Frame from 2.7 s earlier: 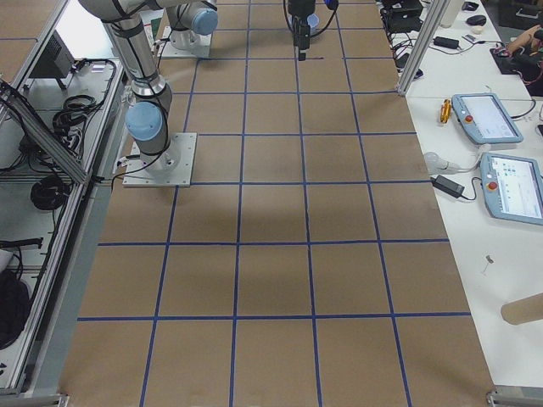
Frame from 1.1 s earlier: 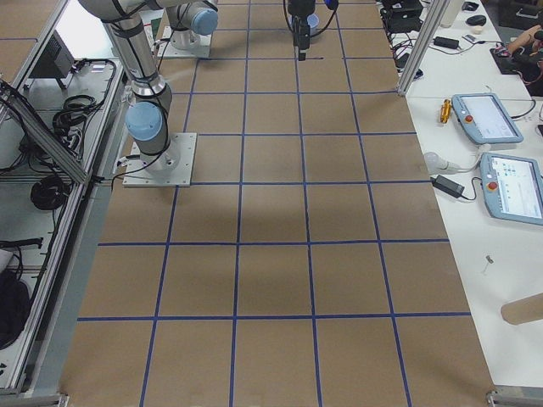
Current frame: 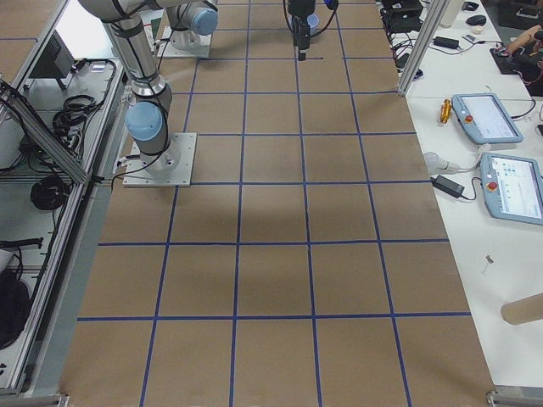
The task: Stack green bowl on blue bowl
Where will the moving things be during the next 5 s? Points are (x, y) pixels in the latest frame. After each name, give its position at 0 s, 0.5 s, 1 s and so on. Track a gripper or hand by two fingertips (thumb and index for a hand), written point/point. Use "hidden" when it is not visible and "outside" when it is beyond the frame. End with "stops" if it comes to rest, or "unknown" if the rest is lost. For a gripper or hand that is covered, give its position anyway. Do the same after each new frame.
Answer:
green bowl: hidden hidden hidden hidden hidden hidden (312, 6) (311, 12) (311, 16) stops
robot's left gripper: outside outside outside outside outside (292, 5)/(291, 5) (292, 14)/(291, 14) (292, 15)/(290, 15) (300, 9)/(286, 11) (302, 8)/(286, 13) outside/(290, 4)

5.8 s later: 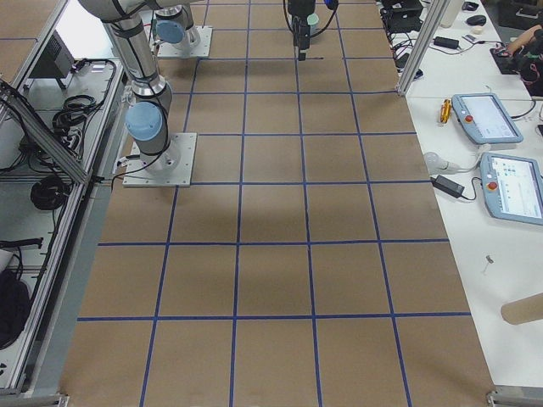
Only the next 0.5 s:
human hand: (511, 55)/(503, 53) (515, 36)/(510, 36)

